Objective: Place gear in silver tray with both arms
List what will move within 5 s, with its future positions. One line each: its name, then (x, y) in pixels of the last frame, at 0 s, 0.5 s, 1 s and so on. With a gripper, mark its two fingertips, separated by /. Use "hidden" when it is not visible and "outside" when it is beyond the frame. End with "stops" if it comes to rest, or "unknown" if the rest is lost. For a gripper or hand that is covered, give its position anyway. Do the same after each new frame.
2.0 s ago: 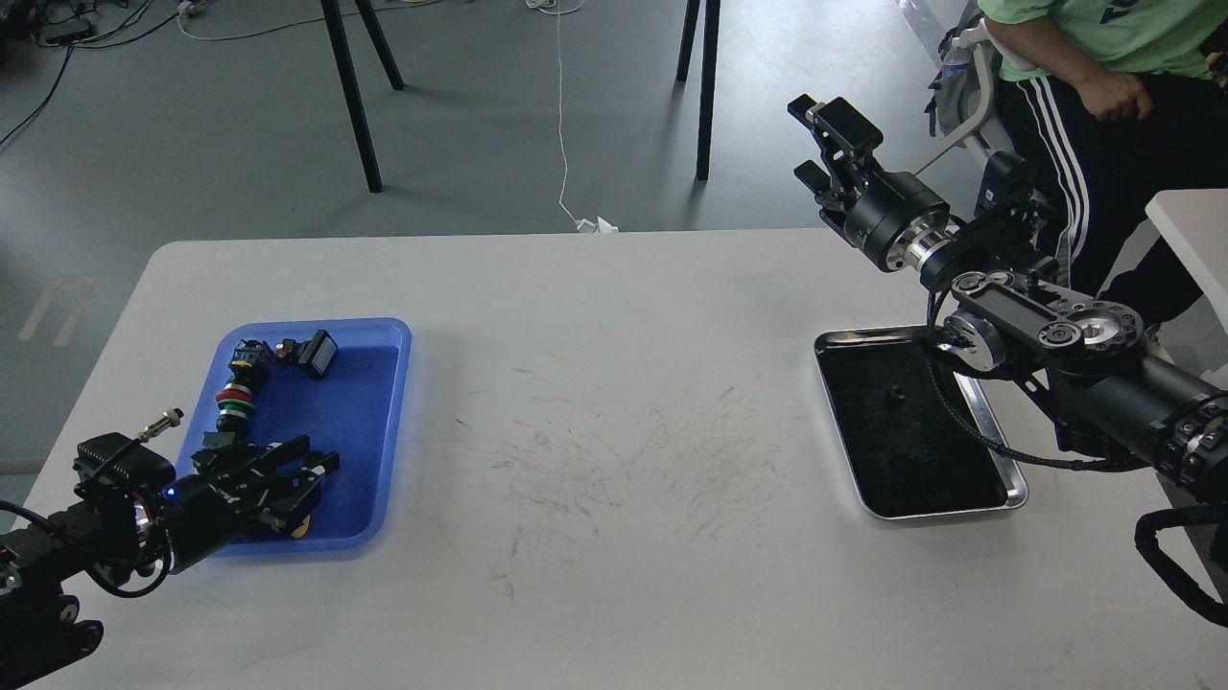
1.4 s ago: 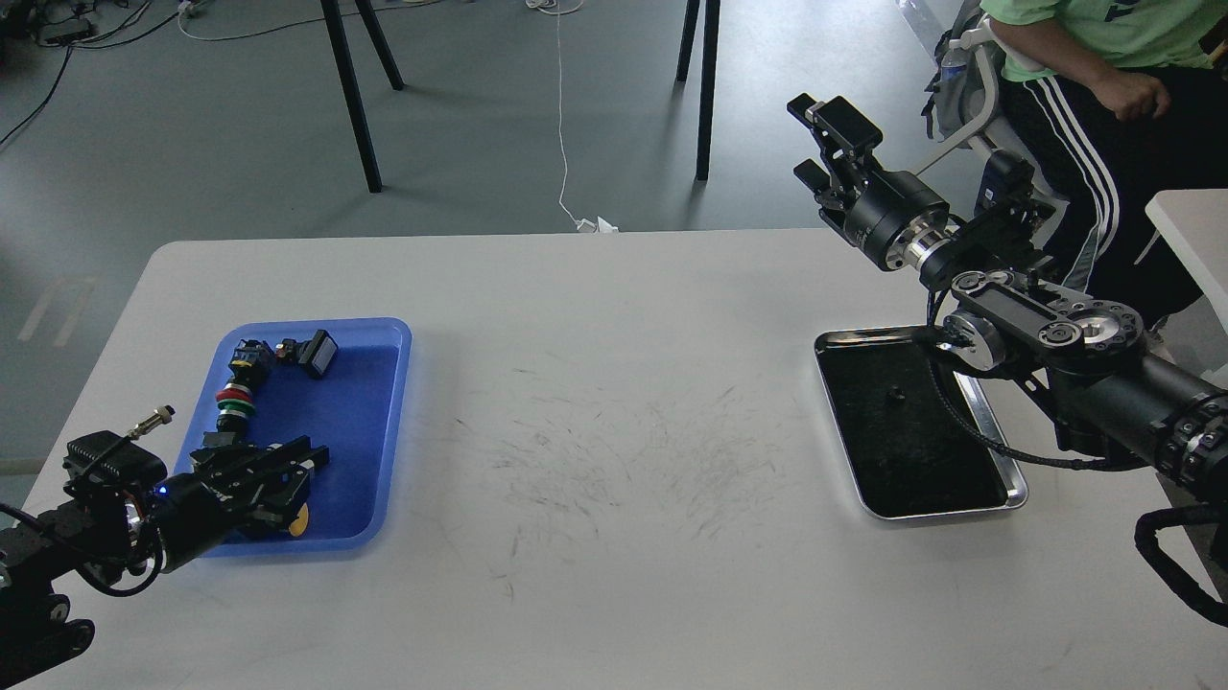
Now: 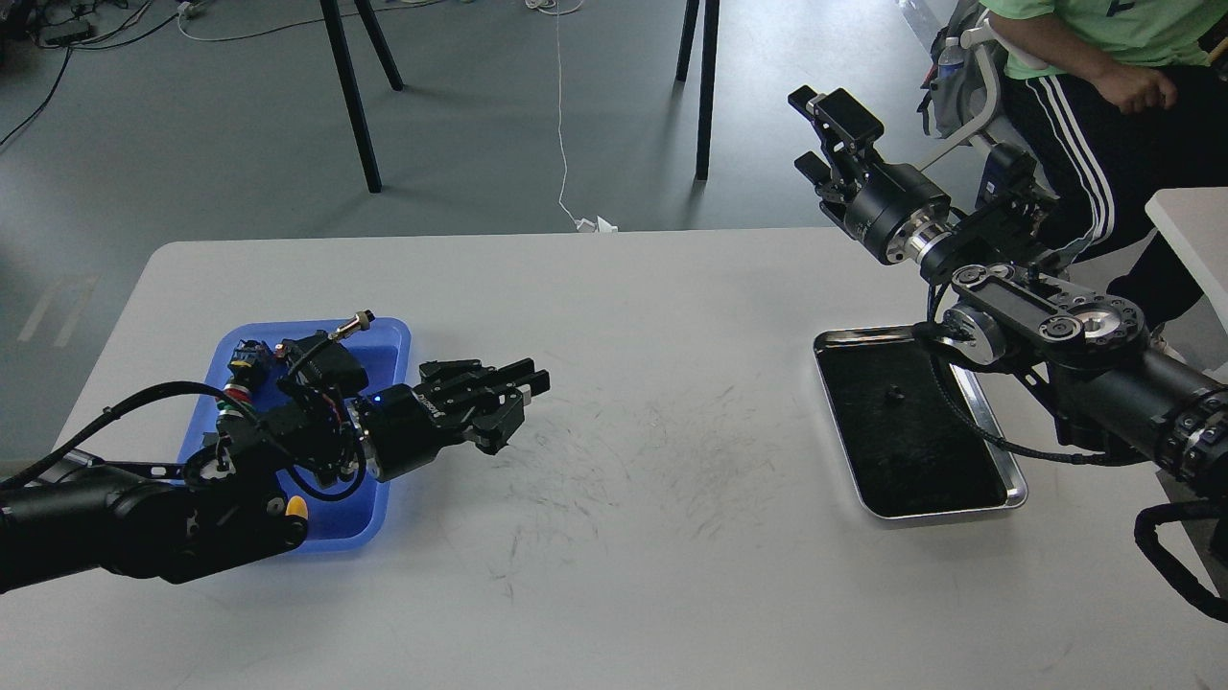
robot's left gripper: (548, 378)/(539, 371) (713, 434)/(703, 425) (703, 447)/(690, 437) (707, 456)/(678, 436) (631, 332)/(598, 326) (415, 164)/(384, 202) (299, 123)/(287, 181) (267, 112)/(295, 187) (214, 104)/(263, 181) (195, 125)/(255, 198) (203, 133)/(263, 204)
robot's right gripper: (797, 97)/(802, 157) (800, 98)/(805, 157) (799, 106)/(805, 165) (798, 106)/(804, 165) (797, 104)/(802, 163) (780, 80)/(785, 142) (759, 80)/(769, 140) (702, 125)/(729, 175) (662, 258)/(712, 274) (658, 411)/(702, 373) (675, 472)/(709, 423)

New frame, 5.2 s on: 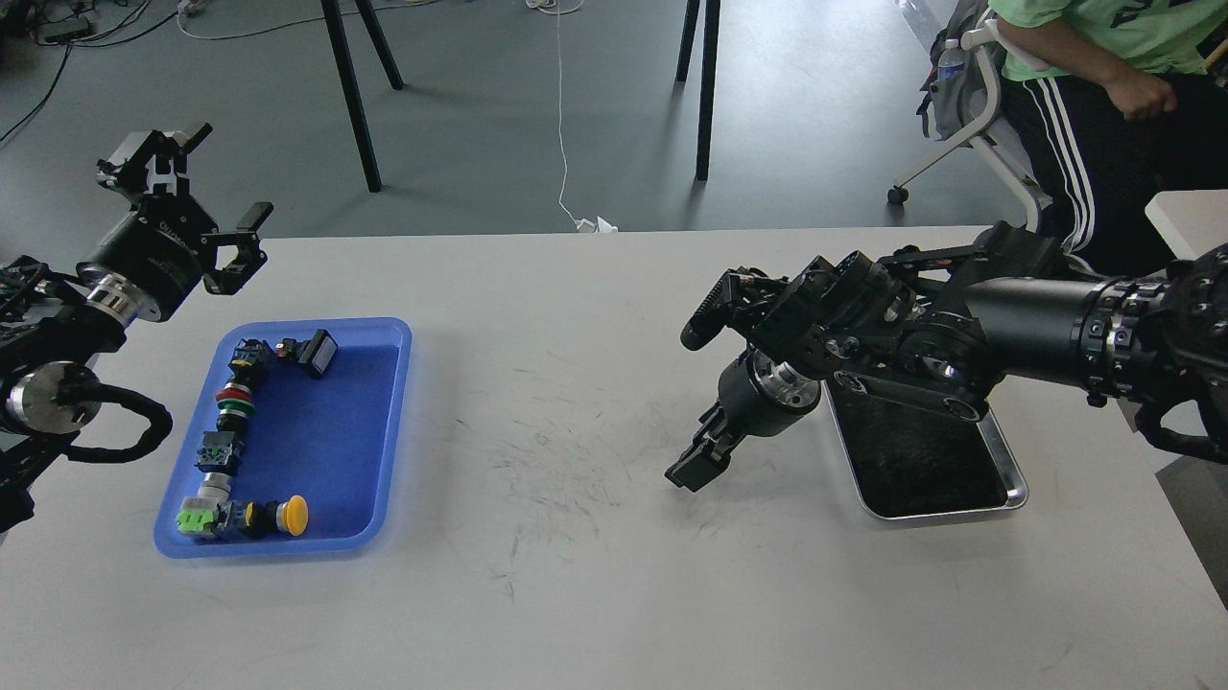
small black gear: hidden (691, 460) hidden hidden hidden hidden hidden (875, 481) (891, 485) (919, 478) (947, 471)
robot's left gripper: (201, 131)/(261, 202) (193, 126)/(255, 197) (183, 122)/(247, 194) (182, 125)/(246, 197) (182, 127)/(245, 199) (187, 128)/(250, 200) (195, 139)/(256, 209) (206, 148)/(266, 217) (207, 154)/(266, 223) (206, 154)/(265, 223) (197, 155)/(256, 224)
robot's right gripper: (678, 480)/(709, 430) (689, 493)/(714, 445) (679, 487)/(700, 445) (683, 482)/(696, 455) (692, 465)/(693, 462) (716, 391)/(716, 390) (836, 361)/(836, 360) (931, 407)/(932, 406) (939, 429)/(940, 426) (941, 442)/(959, 402) (894, 388)/(925, 341)

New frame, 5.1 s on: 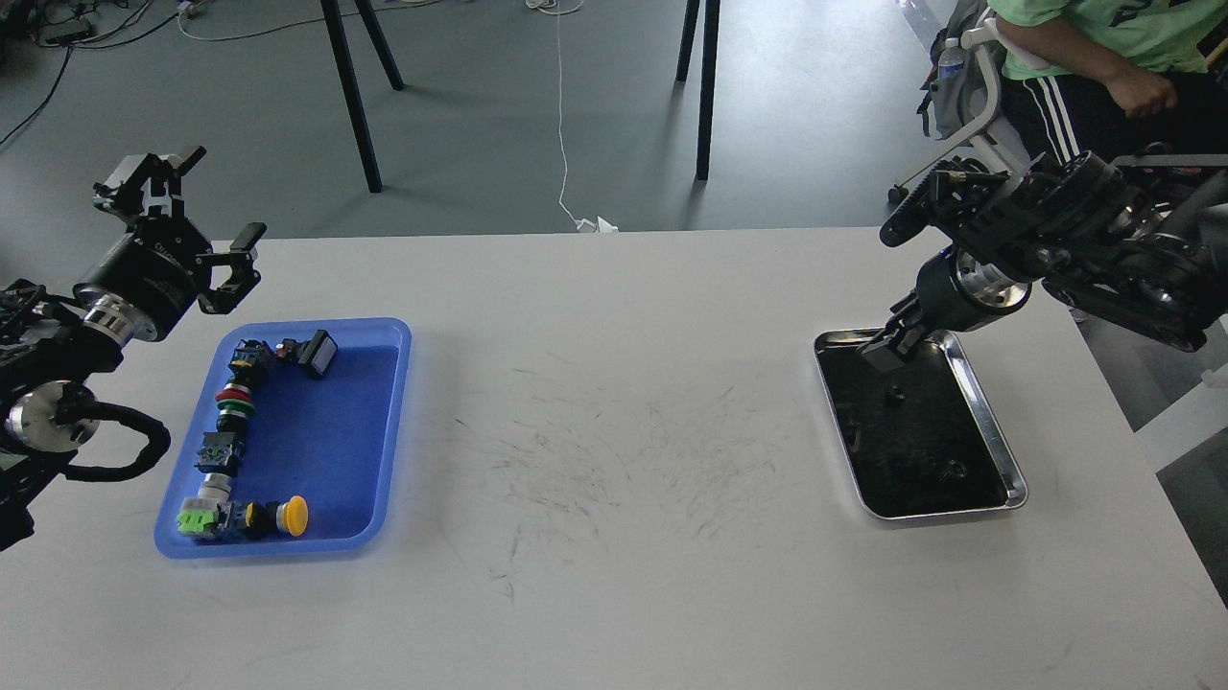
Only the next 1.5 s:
robot's left gripper: (195, 154)/(255, 223) (189, 148)/(250, 218) (151, 125)/(222, 194) (148, 95)/(229, 162)
robot's right gripper: (865, 358)/(902, 313) (773, 211)/(829, 205) (810, 30)/(835, 89) outside/(785, 65)

